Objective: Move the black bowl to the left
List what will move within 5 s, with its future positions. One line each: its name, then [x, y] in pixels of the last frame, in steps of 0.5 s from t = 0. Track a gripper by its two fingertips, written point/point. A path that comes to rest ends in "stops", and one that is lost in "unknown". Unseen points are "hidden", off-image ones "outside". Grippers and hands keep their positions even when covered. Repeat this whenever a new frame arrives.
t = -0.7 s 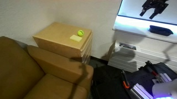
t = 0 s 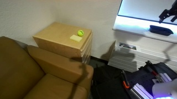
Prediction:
black rectangular bowl: [161, 31] [161, 31] [161, 31] [161, 31] [161, 31] [161, 31] [160, 30] [157, 29] [153, 28] [146, 27] [136, 27]
black robot gripper: [160, 23]/[172, 21] [166, 23]/[175, 23] [170, 23]/[176, 24] [163, 18]/[175, 20] [158, 21]/[169, 23] [152, 25]/[163, 26] [148, 28]/[157, 30] [145, 27]/[152, 28] [143, 27]/[147, 27] [137, 25]/[139, 25] [128, 24]/[130, 25]

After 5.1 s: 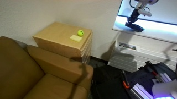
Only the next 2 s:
black rectangular bowl: [135, 27] [137, 28] [139, 28] stops
black robot gripper: [127, 24]/[129, 25] [129, 26]/[131, 26] [130, 27]/[132, 28] [130, 28]/[136, 29] [134, 22]/[141, 24]

